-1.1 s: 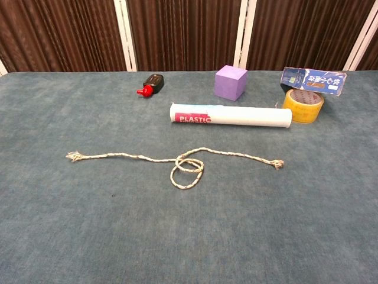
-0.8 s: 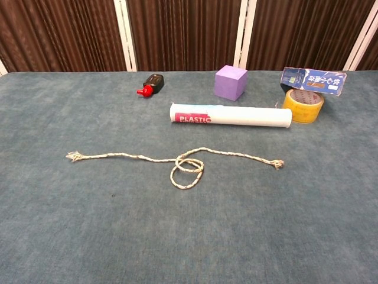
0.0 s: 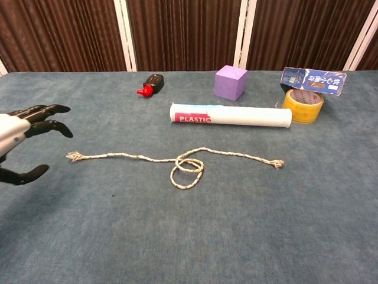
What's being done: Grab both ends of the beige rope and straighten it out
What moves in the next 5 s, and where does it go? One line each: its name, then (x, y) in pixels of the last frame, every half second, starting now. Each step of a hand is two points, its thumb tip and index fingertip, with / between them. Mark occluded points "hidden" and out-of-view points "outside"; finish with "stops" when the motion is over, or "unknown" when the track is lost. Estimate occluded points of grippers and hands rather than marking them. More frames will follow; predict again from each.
left robot hand: (47, 167)/(71, 136) (78, 159)/(87, 149) (78, 160)/(87, 148) (80, 160)/(84, 154) (77, 159)/(78, 156) (74, 157)/(74, 154) (71, 154)/(71, 151) (67, 151)/(67, 147) (65, 149)/(65, 145) (64, 147)/(64, 144) (60, 144)/(61, 141)
right robot hand: outside outside outside outside outside (359, 174)/(356, 146) (310, 171)/(300, 149) (284, 167)/(278, 152) (276, 166)/(273, 159) (275, 167)/(273, 162) (279, 162)/(276, 157)

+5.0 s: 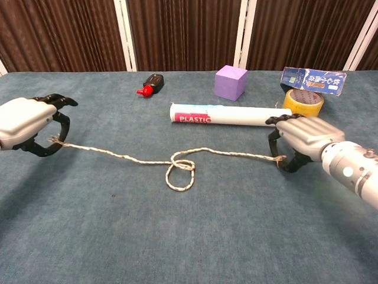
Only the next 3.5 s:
beige rope: (172, 160) (177, 156) (189, 159) (198, 147) (207, 162) (212, 174) stops
left robot hand: (60, 144)/(61, 141) (39, 139)/(39, 135) (4, 141)/(3, 138) (0, 147)/(0, 143) (0, 157)/(1, 154) (9, 159)/(13, 150) (6, 162)/(19, 127) outside
right robot hand: (279, 162)/(276, 157) (321, 138)/(317, 133) (377, 139)/(377, 134) outside outside outside outside outside

